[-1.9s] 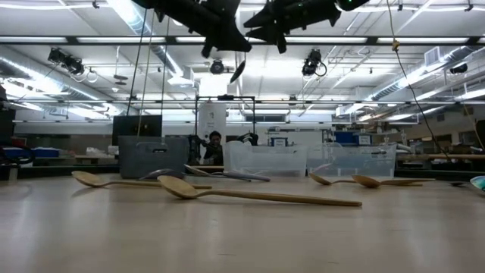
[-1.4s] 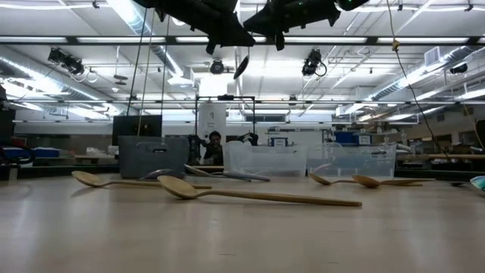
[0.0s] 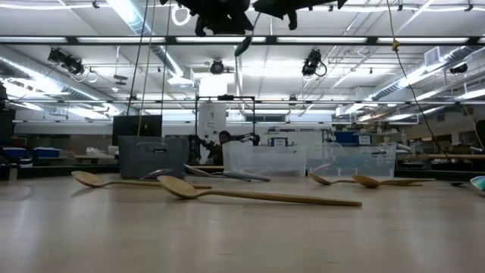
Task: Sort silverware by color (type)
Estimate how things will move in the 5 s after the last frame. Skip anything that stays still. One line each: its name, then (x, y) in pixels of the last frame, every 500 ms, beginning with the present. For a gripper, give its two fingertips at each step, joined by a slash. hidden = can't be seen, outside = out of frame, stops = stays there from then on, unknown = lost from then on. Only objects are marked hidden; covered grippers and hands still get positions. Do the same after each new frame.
rainbow spoon: (252, 30) (250, 25) (248, 20) (250, 31) (256, 54) (270, 64) (278, 65) (287, 70) (312, 88) (343, 114) (347, 143)
robot's left gripper: (244, 32)/(252, 28) (245, 25)/(252, 22) (249, 26)/(252, 25) (248, 41)/(249, 41) (252, 65)/(252, 64) (266, 75)/(267, 74) (274, 73)/(275, 73) (275, 73)/(276, 72) (257, 76)/(263, 76) (242, 84)/(246, 83) (228, 72)/(232, 67)
robot's right gripper: (254, 7)/(255, 10) (251, 2)/(252, 4) (250, 0)/(251, 3) (264, 14)/(268, 23) (298, 38)/(302, 47) (293, 47)/(290, 47) (288, 63)/(286, 63) (286, 69)/(286, 69) (317, 90)/(317, 90) (344, 115)/(344, 116) (348, 143)/(348, 143)

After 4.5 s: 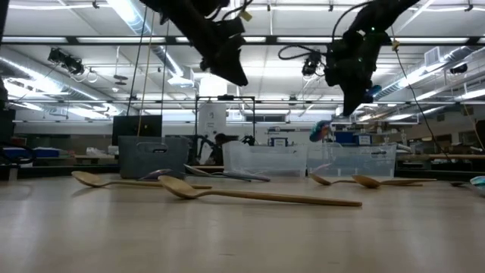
rainbow spoon: (343, 114) (347, 143) (356, 154) (359, 158) (359, 158) (351, 153) (345, 152) stops
robot's left gripper: (242, 84)/(246, 83) (228, 72)/(232, 67) (223, 68)/(226, 61) stops
robot's right gripper: (344, 115)/(344, 116) (348, 143)/(348, 143) (353, 152)/(354, 154) (349, 146)/(350, 147) (361, 165)/(360, 165) (358, 156)/(358, 156) (347, 159)/(347, 159) (343, 157)/(343, 158) (340, 147)/(342, 147) (340, 156)/(339, 155) (344, 156)/(344, 156)

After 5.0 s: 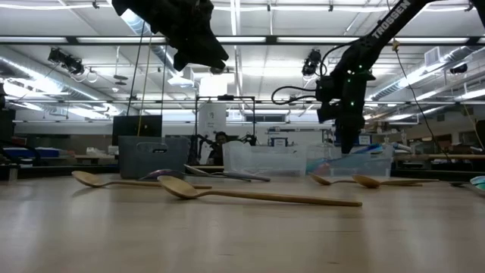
rainbow spoon: (346, 155) (348, 156) (349, 156) (346, 148) (342, 146) (341, 162) (341, 163) stops
robot's left gripper: (224, 67)/(227, 59) (224, 67)/(227, 59) (224, 67)/(227, 59) (224, 67)/(227, 60) (224, 67)/(227, 60) (224, 67)/(227, 59) (224, 67)/(227, 59) (224, 67)/(227, 59) (204, 85)/(211, 76) (171, 88)/(180, 79) (187, 64)/(194, 53)
robot's right gripper: (344, 156)/(344, 156) (348, 157)/(348, 157) (352, 157)/(352, 157) (347, 147)/(347, 147) (340, 146)/(341, 146) (344, 147)/(348, 149) (346, 128)/(350, 131) (349, 120)/(348, 125) (369, 155)/(365, 158) (343, 171)/(339, 171) (355, 189)/(351, 188)

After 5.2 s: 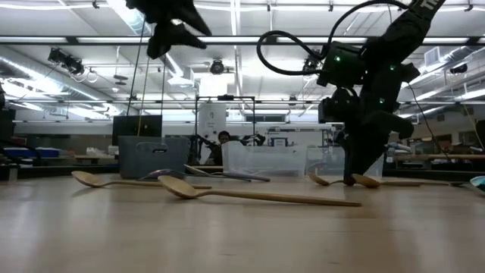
wooden spoon: (360, 182) (319, 170) (291, 141) (280, 115) (287, 103) (278, 78) (270, 53) (267, 39) (266, 38) (264, 39) (252, 44)
wooden spoon: (396, 182) (412, 185) stops
robot's left gripper: (206, 48)/(211, 36) (209, 36)/(215, 34) (223, 40)/(229, 36) (234, 45)/(240, 40) (245, 12)/(251, 6) (231, 34)/(238, 28) (248, 56)/(254, 49) (269, 60)/(278, 47) (273, 55)/(277, 48) (275, 51)/(276, 49) (263, 57)/(264, 56)
robot's right gripper: (349, 188)/(348, 188) (311, 170)/(311, 170) (275, 136)/(275, 136) (266, 108)/(267, 109) (277, 95)/(277, 96) (270, 72)/(270, 73) (265, 48)/(265, 48) (262, 33)/(262, 34) (261, 31)/(261, 32) (261, 31)/(261, 35) (263, 39)/(264, 50)

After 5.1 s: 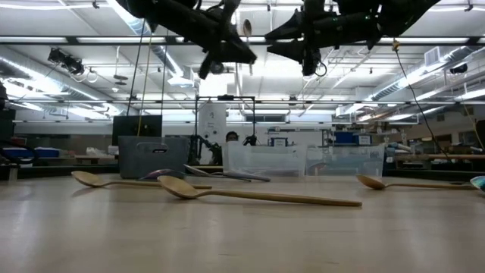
wooden spoon: (249, 46) (198, 69) (176, 93) (166, 106) (156, 127) (150, 139) hidden hidden hidden hidden hidden
robot's left gripper: (254, 61)/(255, 59) (194, 82)/(196, 81) (176, 103)/(177, 102) (161, 120)/(163, 119) (144, 148)/(146, 147) (140, 152)/(142, 152) (138, 153)/(144, 152) (138, 151)/(147, 148) (187, 112)/(194, 107) (198, 96)/(204, 91) (211, 89)/(217, 85)
robot's right gripper: (265, 38)/(267, 50) (280, 75)/(284, 83) (284, 85)/(290, 91) (287, 89)/(292, 97) (286, 85)/(289, 94) (284, 83)/(288, 92) (290, 89)/(294, 98) (290, 90)/(294, 98) (312, 98)/(314, 104) (327, 108)/(330, 116) (369, 116)/(369, 126)

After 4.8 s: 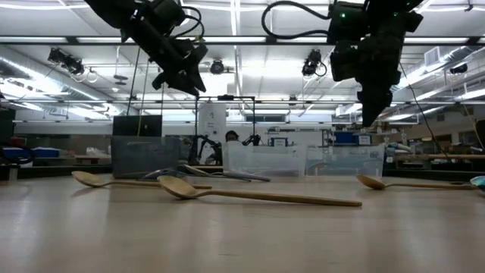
robot's left gripper: (200, 94)/(206, 91) (216, 88)/(222, 84) (216, 89)/(222, 84) (216, 88)/(221, 84) (223, 80)/(227, 76) (224, 72)/(227, 59) (205, 119)/(209, 111) (222, 156)/(225, 155) (230, 155)/(231, 154) (225, 178)/(226, 178) (224, 177)/(224, 177)
robot's right gripper: (365, 117)/(366, 126) (390, 121)/(389, 129) (406, 117)/(404, 127) (423, 114)/(416, 125) (478, 98)/(467, 114) outside (403, 110)/(394, 117) (394, 104)/(393, 113) (379, 104)/(379, 111) (374, 101)/(375, 109) (372, 99)/(374, 108)

